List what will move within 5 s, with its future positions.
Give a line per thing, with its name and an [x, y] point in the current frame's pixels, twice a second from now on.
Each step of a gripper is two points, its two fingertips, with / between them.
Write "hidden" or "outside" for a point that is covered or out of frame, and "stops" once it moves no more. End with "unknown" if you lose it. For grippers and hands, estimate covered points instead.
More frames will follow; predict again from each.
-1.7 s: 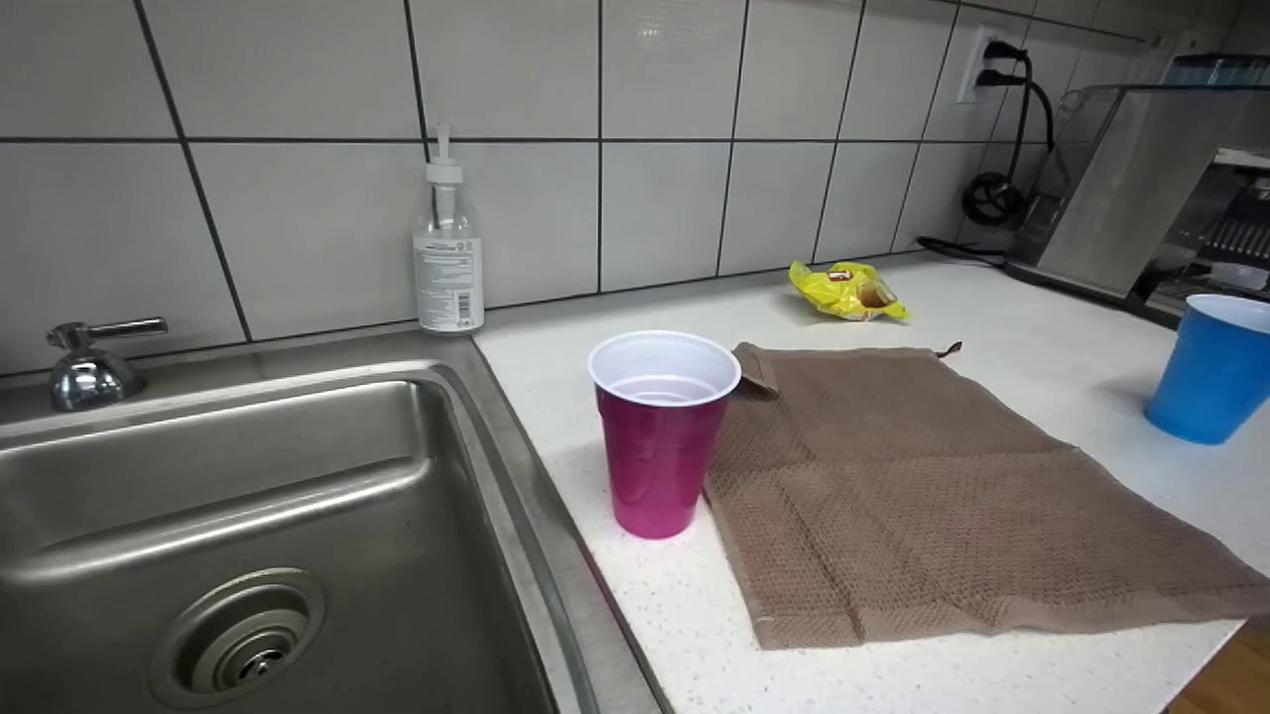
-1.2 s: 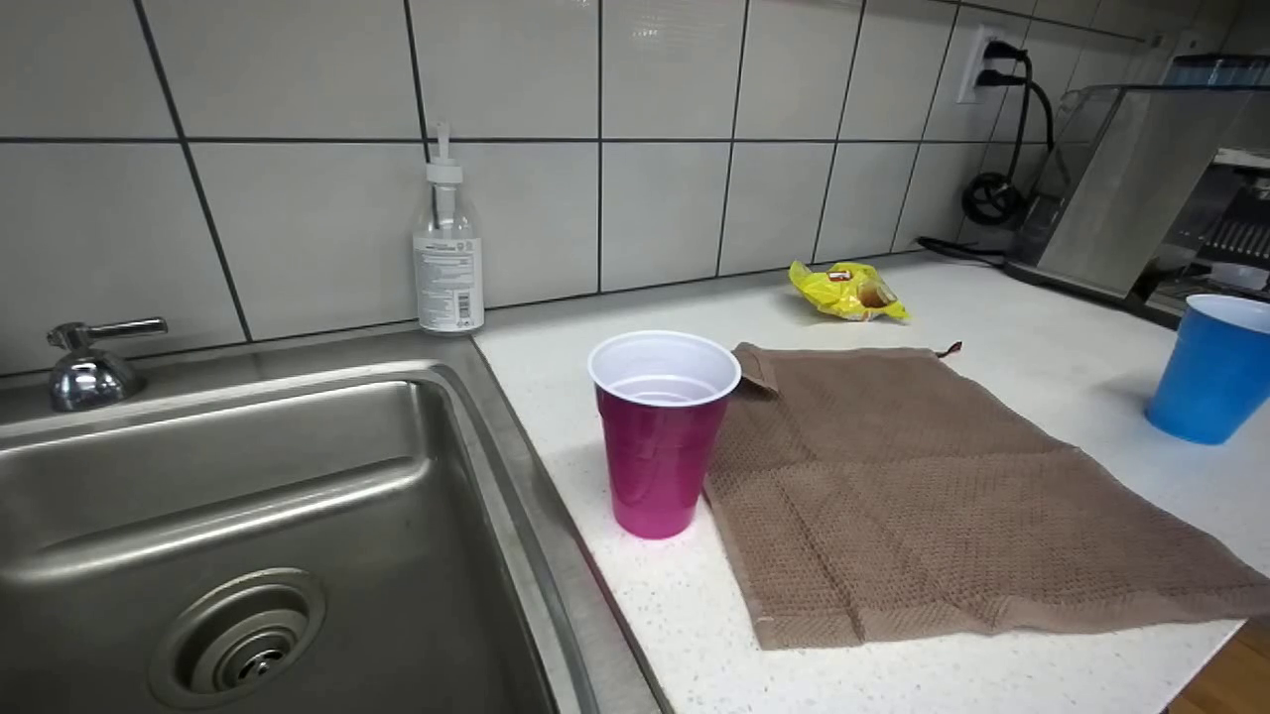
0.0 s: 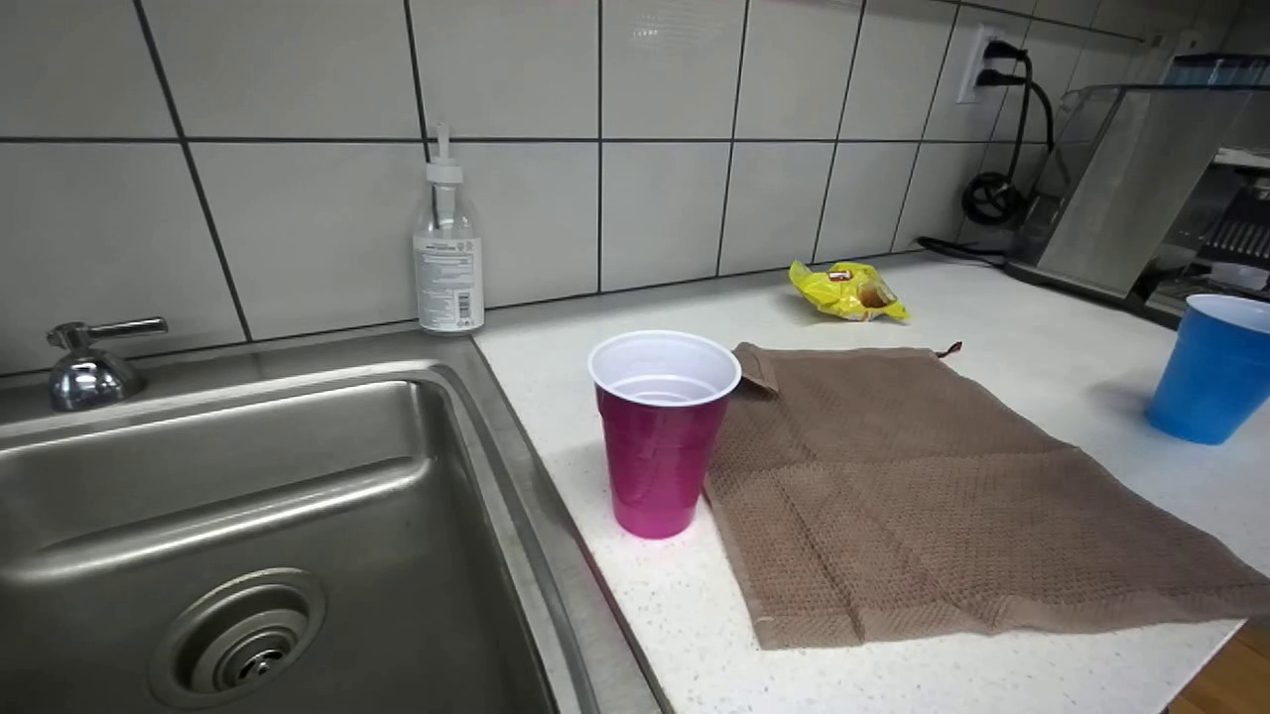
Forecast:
gripper: outside outside [1207, 308]/[1137, 282] [1100, 335]/[1021, 319] [991, 333]/[911, 320] [919, 327]/[841, 318] [882, 326]/[808, 321] [877, 326]/[803, 320] [868, 330]/[794, 326] [855, 370]/[782, 371] [829, 371]/[759, 378]

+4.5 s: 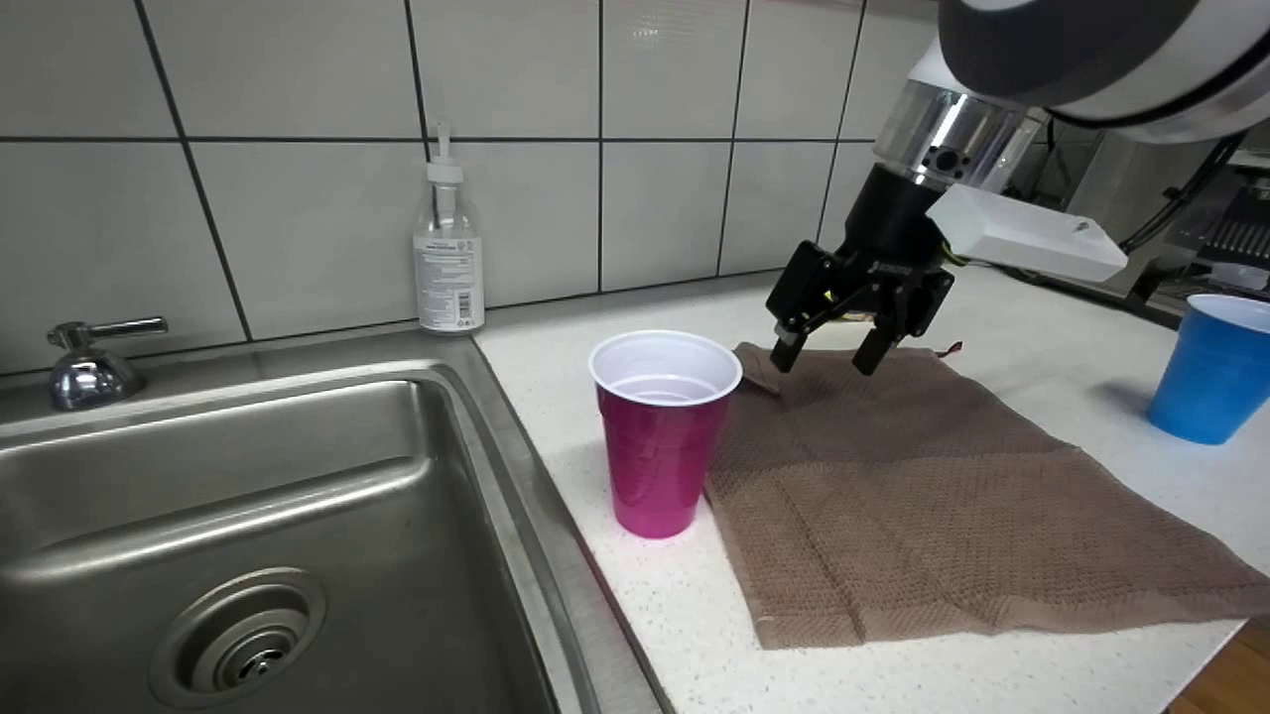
gripper: [856, 368]/[783, 369] [831, 372]/[761, 378] [797, 377]/[727, 383] [777, 373]/[707, 377] [774, 369]/[705, 373] [769, 371]/[700, 375] [755, 371]/[701, 372] [733, 377]/[719, 377] [731, 375]/[729, 375] [734, 360]/[732, 360] [732, 333]/[730, 333]

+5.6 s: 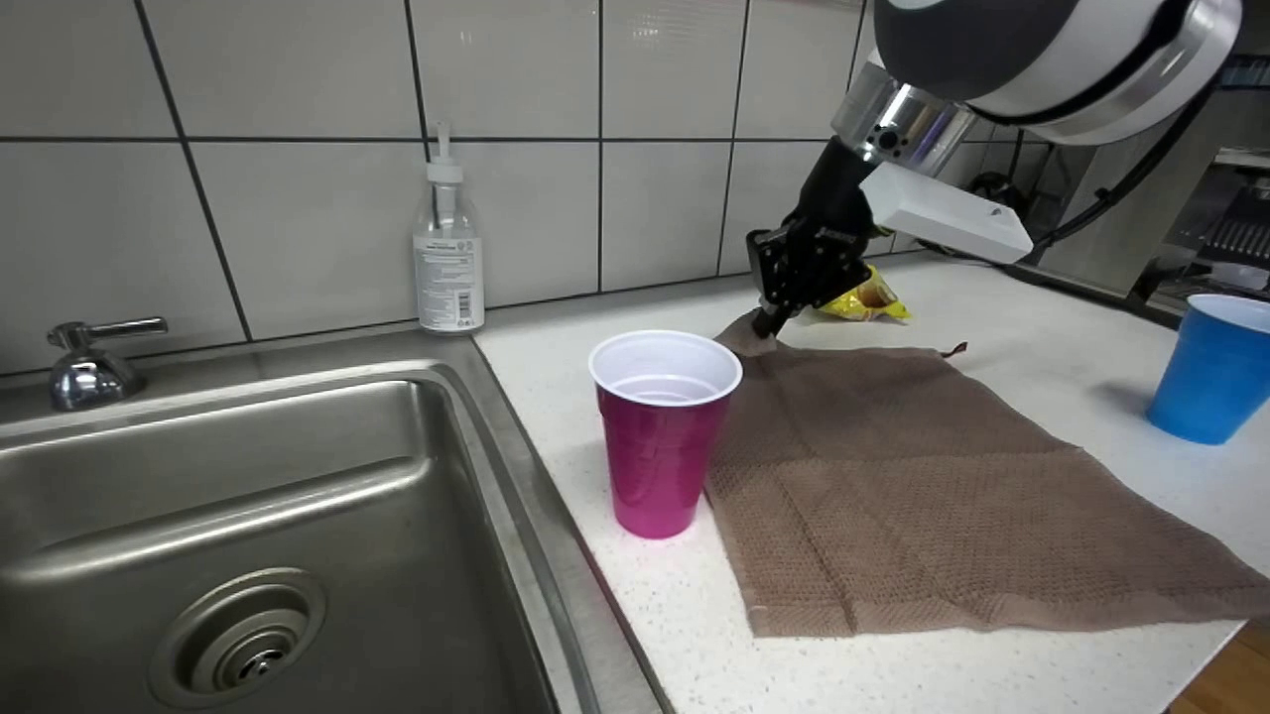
brown towel: [933, 502] [933, 502] [935, 502] [936, 502] [940, 502] [947, 502] [955, 504] [960, 504] [968, 506] [978, 507] [988, 506]
gripper: [763, 333]/[761, 333] [789, 329]/[787, 329] [829, 326]/[826, 326] [852, 318]/[850, 318] [877, 309]/[875, 309] [916, 285]/[914, 285] [962, 273]/[960, 273] [994, 278]/[992, 277] [1017, 283]/[1015, 282] [1045, 280]/[1043, 279] [1087, 294]/[1085, 293]

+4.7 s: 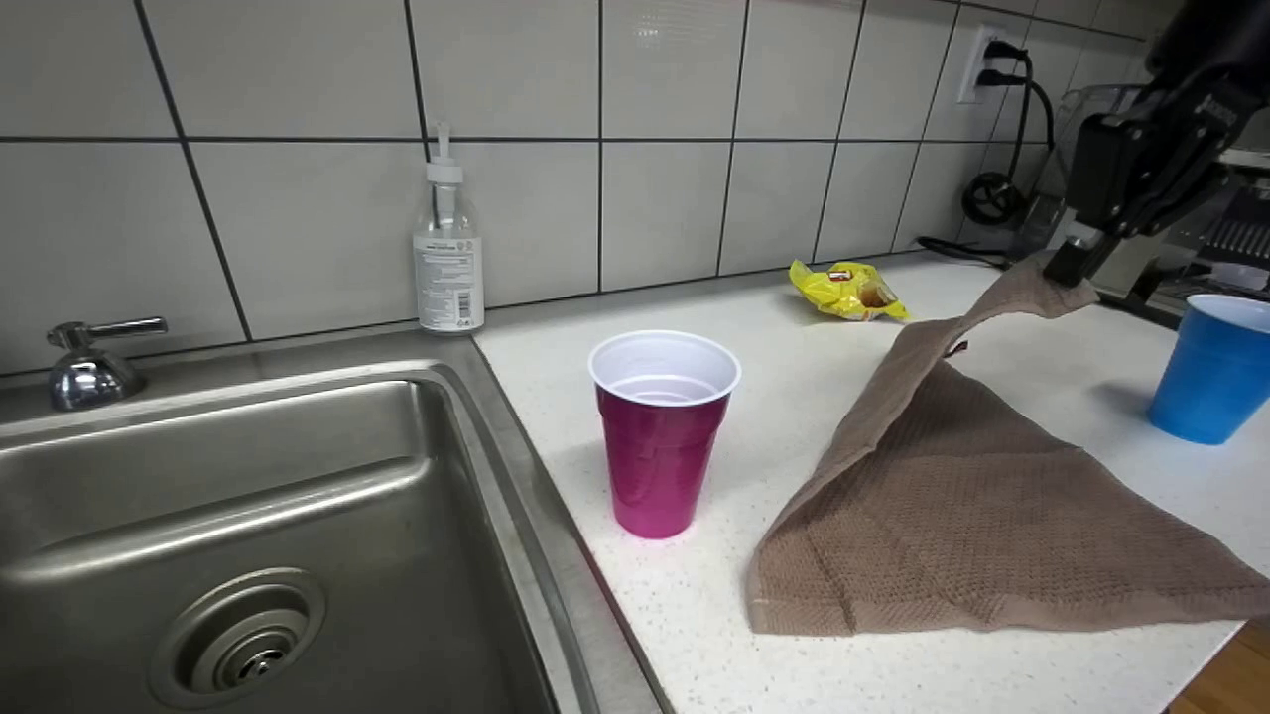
brown towel: [982, 508] [994, 504] [1001, 505] [1007, 506] [1013, 509] [1019, 516] [1025, 523] [1028, 529] [1033, 533] [1041, 538] [1042, 545]
gripper: [1062, 282]/[1060, 282] [1108, 306]/[1106, 306] [1145, 327]/[1143, 327] [1175, 365]/[1173, 366] [1200, 398]/[1199, 398] [1224, 423]/[1222, 424] [1247, 464]/[1246, 465] [1260, 496]/[1259, 497] outside outside outside

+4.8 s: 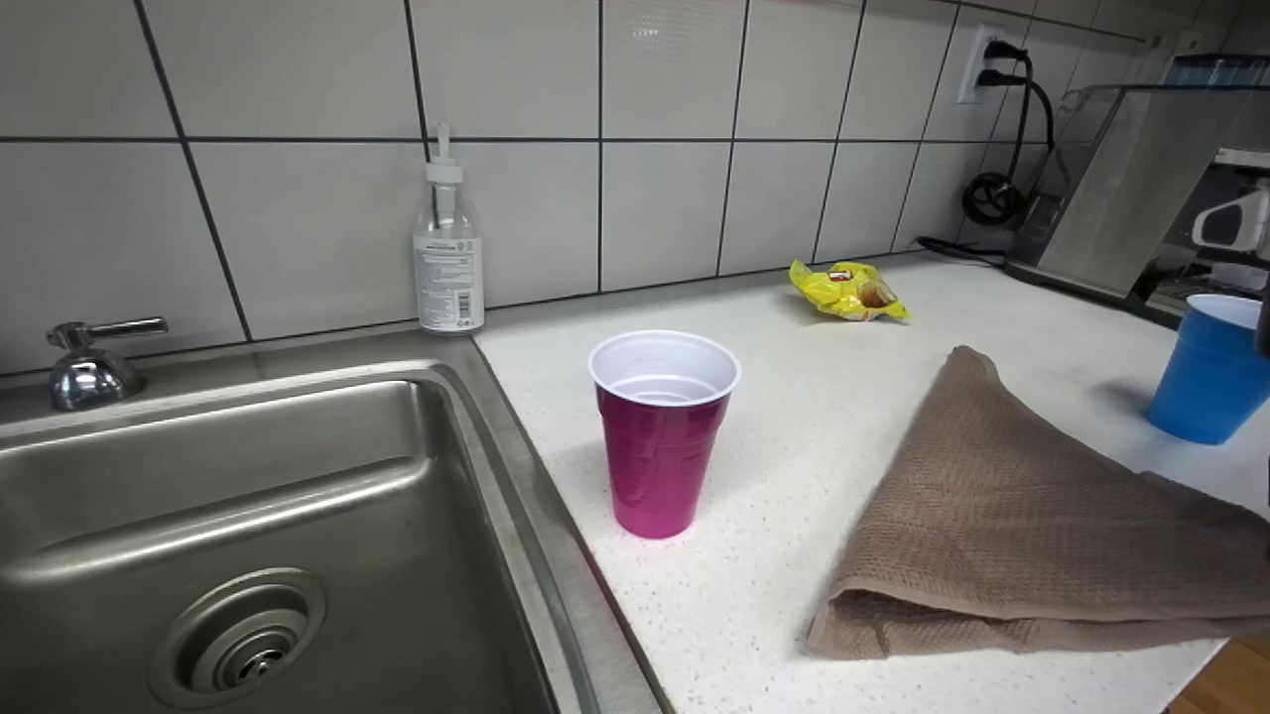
gripper: outside outside outside outside/[1264, 551] [1247, 457]/[1201, 495] [1247, 459]/[1201, 496] [1241, 458]/[1188, 492] [1185, 408]/[1098, 421] [1115, 378]/[1011, 378] [1068, 374]/[966, 370] [1050, 364]/[953, 360]

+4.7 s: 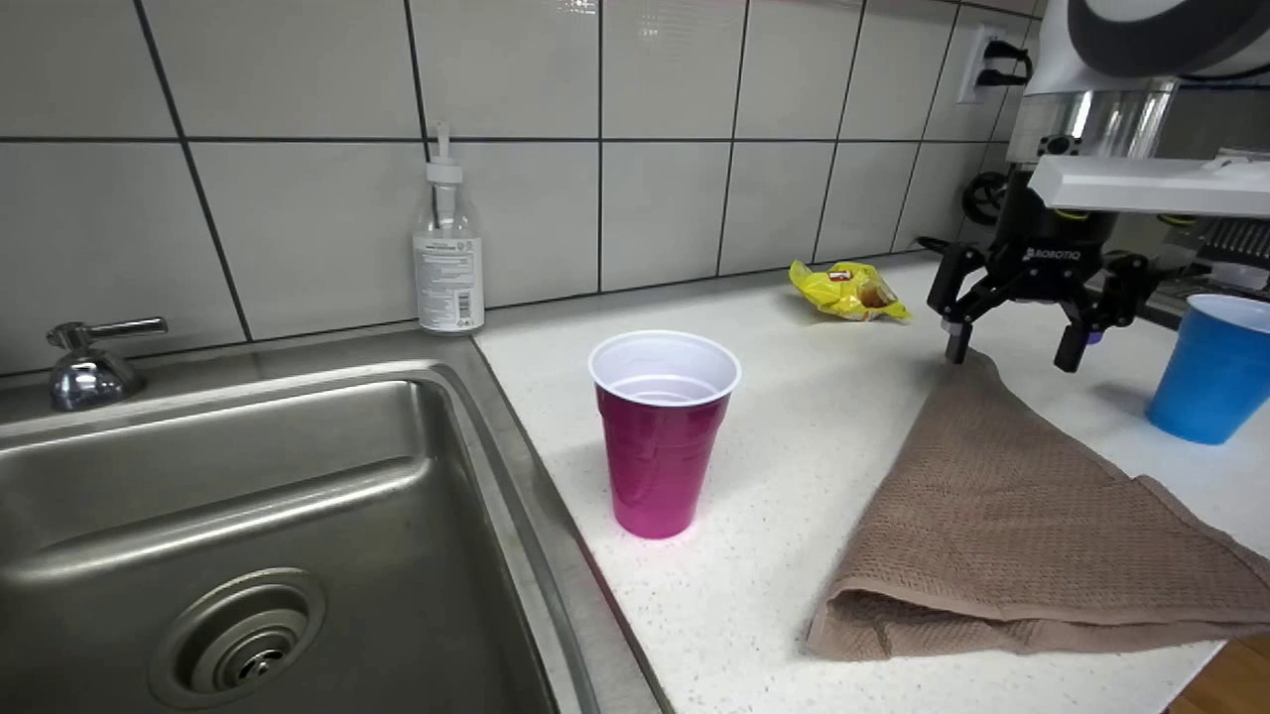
gripper: [1059, 368]/[959, 364] [1041, 365]/[947, 361] [1016, 365]/[927, 361] [1010, 357]/[924, 353] [998, 350]/[914, 345] [998, 351]/[914, 346] [1003, 356]/[920, 352] [983, 363]/[937, 361] [962, 364]/[957, 364] [963, 362]/[958, 362] [966, 337]/[961, 337]

